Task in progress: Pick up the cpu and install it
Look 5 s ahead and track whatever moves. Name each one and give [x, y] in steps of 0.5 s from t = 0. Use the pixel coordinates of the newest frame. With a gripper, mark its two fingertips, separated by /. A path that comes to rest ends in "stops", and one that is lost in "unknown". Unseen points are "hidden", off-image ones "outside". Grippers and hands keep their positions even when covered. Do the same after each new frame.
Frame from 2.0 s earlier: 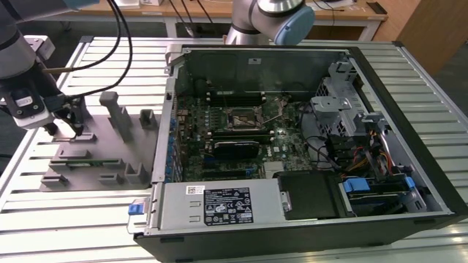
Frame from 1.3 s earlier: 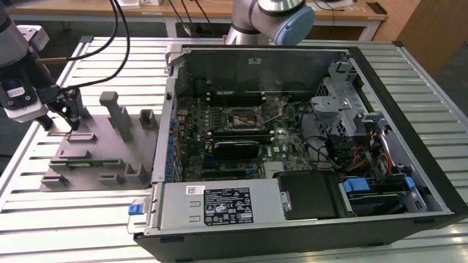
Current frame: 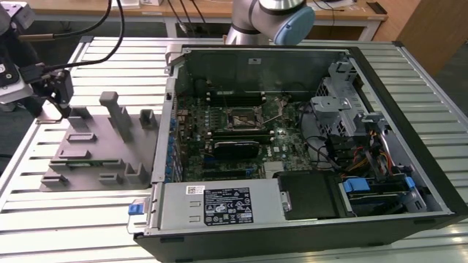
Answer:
silver square CPU: [51, 114] [47, 108] [42, 103] [37, 98] [33, 93] [28, 88] [23, 83] [20, 78] [16, 74] [12, 69] [18, 69]
gripper: [69, 117]/[45, 117] [65, 112]/[41, 112] [62, 107]/[37, 107] [59, 103]/[33, 102] [55, 98]/[29, 98] [52, 93]/[25, 93] [48, 88]/[20, 88] [44, 82]/[15, 82] [39, 76]/[10, 75] stops

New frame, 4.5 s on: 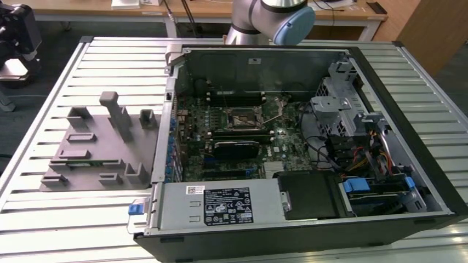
silver square CPU: [12, 69] [18, 69] [24, 69] [32, 69] [46, 69] [59, 69] [70, 69] [85, 68] [100, 68] [116, 68] [130, 68]
gripper: [39, 75]/[10, 75] [42, 75]/[12, 75] [50, 75]/[21, 75] [59, 75]/[30, 75] [70, 75]/[41, 75] [82, 75]/[53, 75] [94, 75]/[66, 75] [106, 75]/[78, 75] [118, 75]/[91, 75] [135, 75]/[108, 75] [149, 75]/[121, 74]

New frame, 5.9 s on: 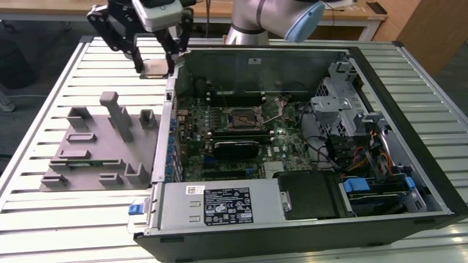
silver square CPU: [155, 68] [169, 68] [183, 68] [197, 68] [208, 68] [219, 68] [230, 68] [237, 69] [238, 71] [238, 73] [239, 75]
gripper: [173, 75]/[146, 74] [186, 75]/[159, 74] [199, 75]/[173, 74] [212, 75]/[186, 74] [225, 75]/[199, 74] [238, 75]/[212, 74] [248, 75]/[223, 74] [249, 75]/[224, 74] [250, 75]/[225, 75] [250, 78]/[226, 78] [251, 81]/[227, 81]

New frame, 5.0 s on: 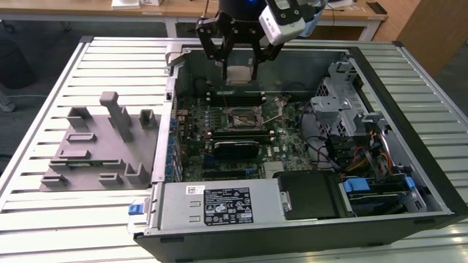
silver square CPU: [239, 75] [242, 79] [245, 83] [247, 85] [249, 87] [251, 90] [252, 92] [251, 93] [251, 95] stops
gripper: [251, 81]/[227, 81] [253, 86]/[230, 86] [255, 89]/[233, 88] [258, 91]/[236, 91] [261, 94]/[239, 93] [262, 95]/[240, 95] [262, 97]/[241, 97] [261, 98]/[241, 98] [260, 99]/[240, 99] stops

